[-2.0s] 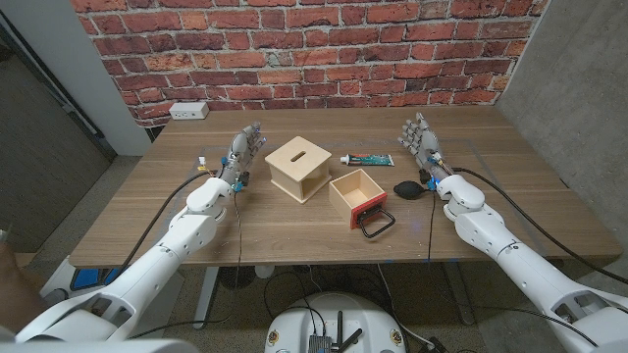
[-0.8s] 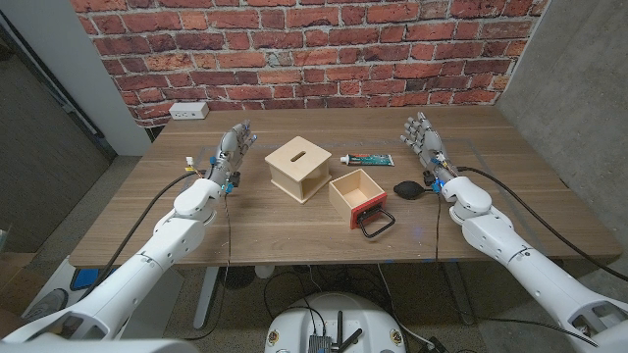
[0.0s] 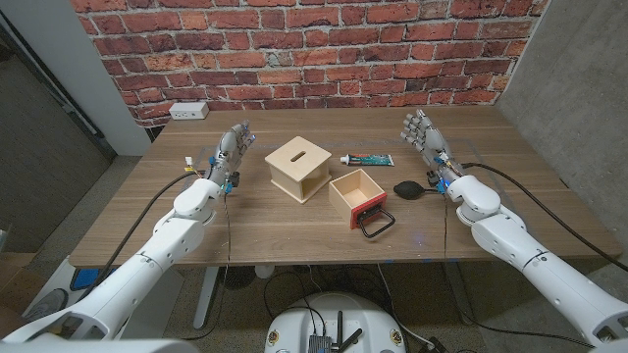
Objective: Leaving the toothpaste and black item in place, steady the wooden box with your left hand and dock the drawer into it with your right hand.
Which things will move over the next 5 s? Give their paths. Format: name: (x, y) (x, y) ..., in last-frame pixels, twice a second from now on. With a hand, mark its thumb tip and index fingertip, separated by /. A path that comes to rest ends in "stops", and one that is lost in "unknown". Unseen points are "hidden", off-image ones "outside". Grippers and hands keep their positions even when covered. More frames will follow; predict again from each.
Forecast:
right hand: (427, 126)/(420, 111) (427, 124)/(418, 108) (422, 126)/(412, 111) (414, 128)/(404, 116) (405, 131)/(402, 122) (396, 144)/(397, 128) (394, 159)/(394, 137) (390, 177)/(389, 147) (387, 190)/(384, 156) (386, 197)/(376, 163) (382, 204)/(368, 171)

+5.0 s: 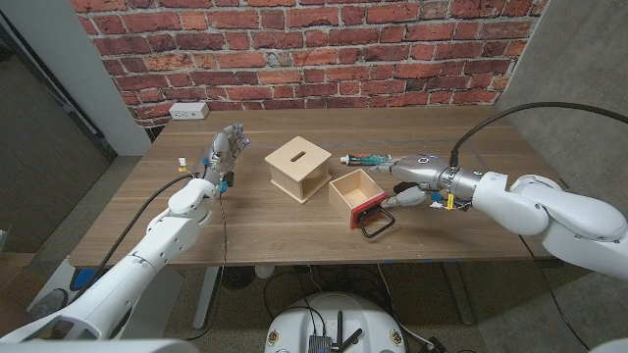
left hand: (226, 133)/(241, 126) (225, 135)/(241, 127) (225, 137)/(242, 129) (225, 138)/(242, 131) (226, 140)/(242, 132) (226, 141)/(242, 133) (226, 142)/(242, 134) (225, 144)/(242, 135) stops
right hand: (382, 204)/(368, 171) (381, 208)/(362, 177) (380, 211)/(359, 183) (378, 213)/(356, 188) (376, 215)/(354, 192) (376, 217)/(352, 196) (375, 218)/(352, 199) (376, 216)/(354, 201) (376, 213)/(356, 201) (376, 209)/(358, 201) (375, 207)/(359, 201)

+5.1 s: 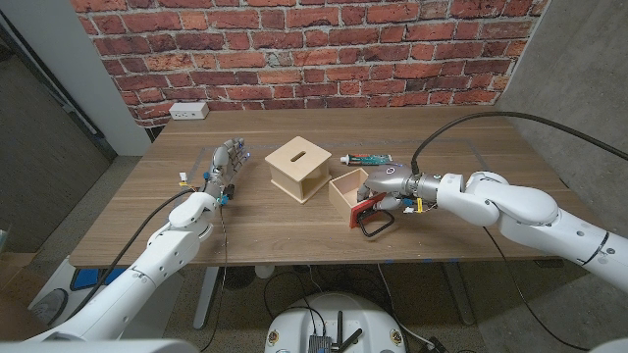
left hand: (225, 147)/(242, 140) (225, 147)/(242, 140) (225, 146)/(243, 139) (226, 144)/(243, 138) (234, 140)/(249, 133) (243, 135)/(257, 127) (255, 132)/(265, 124) (267, 134)/(272, 124) (275, 140)/(276, 127) (281, 148)/(279, 132) (285, 160)/(285, 141)
right hand: (375, 207)/(359, 201) (375, 207)/(361, 202) (376, 205)/(362, 200) (378, 202)/(364, 198) (378, 200)/(364, 196) (379, 198)/(364, 194) (378, 196)/(364, 192) (377, 194)/(362, 190) stops

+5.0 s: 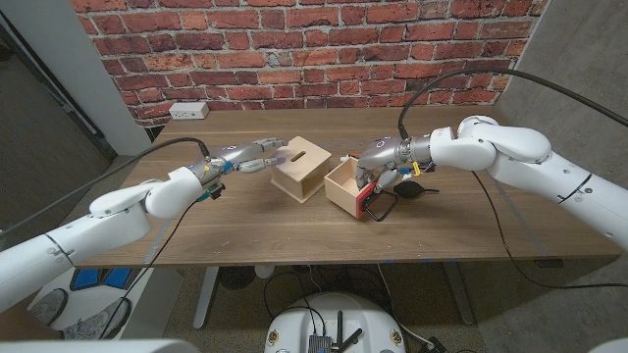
wooden drawer with red front and black handle: (352, 187) (349, 187) (346, 187) (344, 186) (343, 186) (338, 186) (334, 187) stops
left hand: (285, 160)/(285, 141) (287, 171)/(291, 151) (288, 176)/(292, 157) stops
right hand: (376, 190)/(360, 187) (372, 190)/(357, 187) (369, 190)/(354, 187) (367, 190)/(352, 186) (365, 189)/(350, 185) (361, 190)/(346, 186) (357, 191)/(342, 187) stops

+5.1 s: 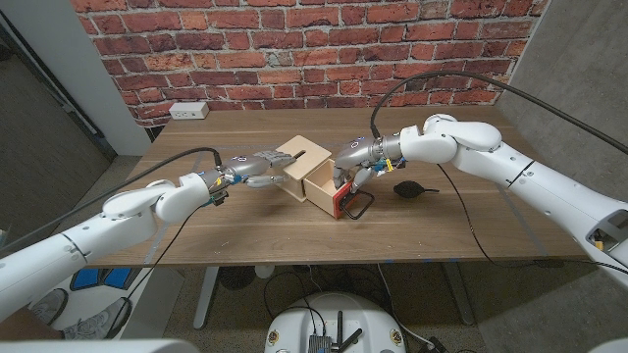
wooden drawer with red front and black handle: (331, 188) (331, 186) (331, 186) (331, 185) (330, 185) (328, 184) (326, 183) (324, 182) (322, 181) stops
right hand: (352, 190)/(338, 186) (350, 188)/(336, 184) (352, 188)/(338, 184) (352, 187)/(339, 183) (350, 187)/(336, 182) (348, 186)/(334, 182) (346, 186)/(332, 180) (343, 185)/(330, 179) (341, 184)/(328, 178) stops

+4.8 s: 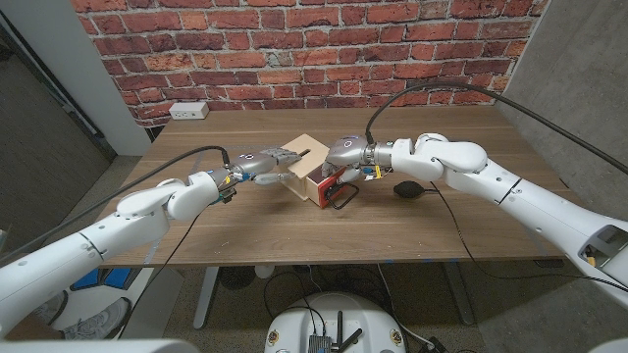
right hand: (338, 182)/(325, 176) (338, 184)/(323, 176) (338, 184)/(322, 175) (341, 183)/(324, 173) (343, 181)/(327, 169) (344, 179)/(330, 163) (345, 178)/(333, 158) (344, 178)/(334, 154) (342, 181)/(332, 150) (341, 183)/(330, 145) (341, 183)/(329, 142)

